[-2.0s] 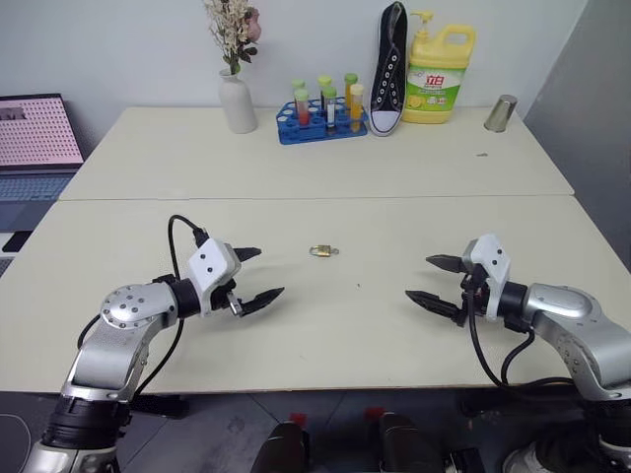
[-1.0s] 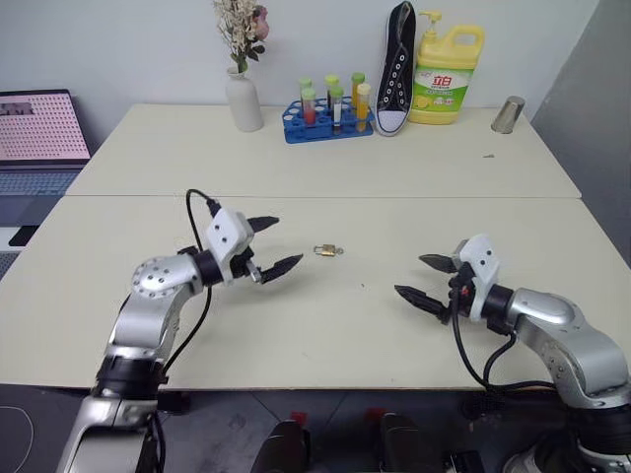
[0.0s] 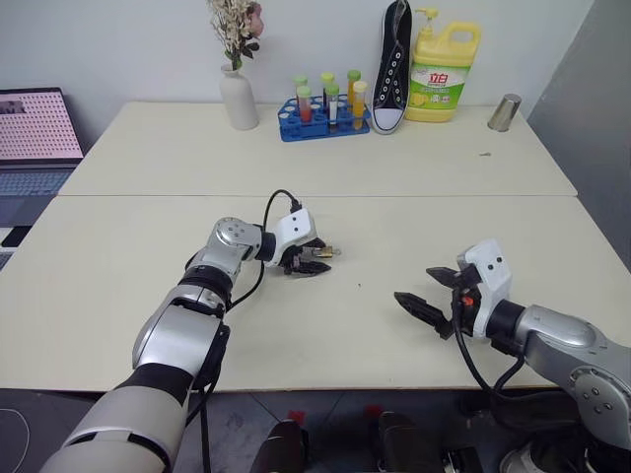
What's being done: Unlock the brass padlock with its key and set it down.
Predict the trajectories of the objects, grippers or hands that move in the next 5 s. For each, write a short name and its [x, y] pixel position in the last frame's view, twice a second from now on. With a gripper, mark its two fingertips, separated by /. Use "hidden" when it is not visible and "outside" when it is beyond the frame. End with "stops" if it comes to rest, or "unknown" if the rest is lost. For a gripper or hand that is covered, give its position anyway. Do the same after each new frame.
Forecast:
brass padlock: [322, 251] [311, 272] [295, 293] [299, 296] [304, 298] [304, 299] [319, 295] [333, 281] [336, 286] [338, 289] [340, 289]
small silver key: [336, 252] [325, 271] [309, 291] [314, 294] [317, 296] [317, 298] [334, 295] [349, 281] [352, 286] stops
left gripper: [326, 245]/[331, 268] [313, 266]/[316, 283] [295, 287]/[298, 303] [299, 287]/[301, 313] [305, 286]/[308, 319] [312, 292]/[314, 308] [328, 287]/[329, 303] [344, 272]/[344, 288] [347, 276]/[347, 292] [350, 279]/[349, 294] [352, 279]/[351, 293]
right gripper: [426, 270]/[393, 294] [422, 271]/[391, 297] [414, 275]/[386, 305] [399, 284]/[376, 322] [386, 292]/[368, 336] [387, 292]/[368, 335] [388, 279]/[367, 321] [375, 276]/[359, 305] [360, 283]/[353, 297] [352, 288]/[351, 292] [353, 288]/[352, 291]

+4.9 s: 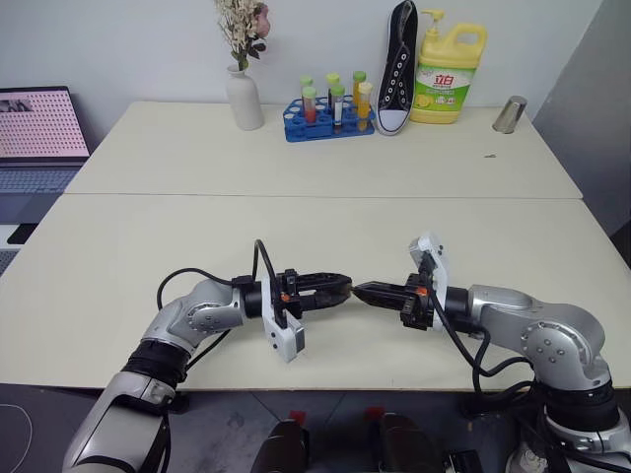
left gripper: [352, 280]/[351, 294] [351, 278]/[350, 292] [350, 278]/[349, 291] [351, 277]/[350, 290] [353, 278]/[352, 291] [353, 277]/[350, 291] [352, 271]/[351, 299] [322, 251]/[328, 276] [341, 265]/[343, 269] [340, 282]/[340, 289] [341, 291]/[342, 296]
right gripper: [353, 288]/[352, 291] [352, 288]/[352, 291] [369, 279]/[356, 294] [376, 266]/[355, 293] [352, 276]/[334, 300] [345, 278]/[335, 290] [340, 280]/[336, 288] [349, 277]/[345, 286] [350, 281]/[345, 291] stops

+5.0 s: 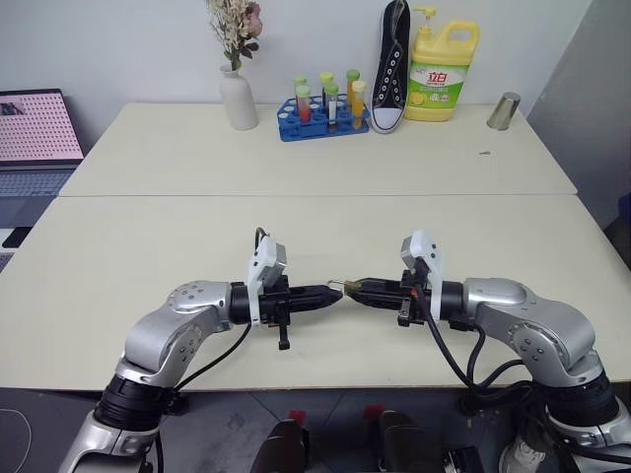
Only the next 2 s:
left gripper: [341, 291]/[342, 296] [329, 292]/[330, 313] [316, 293]/[317, 330] [310, 285]/[320, 330] [301, 280]/[317, 324]
right gripper: [350, 283]/[346, 293] [353, 287]/[350, 296] [356, 291]/[353, 300] [365, 286]/[356, 299] [388, 279]/[373, 304]

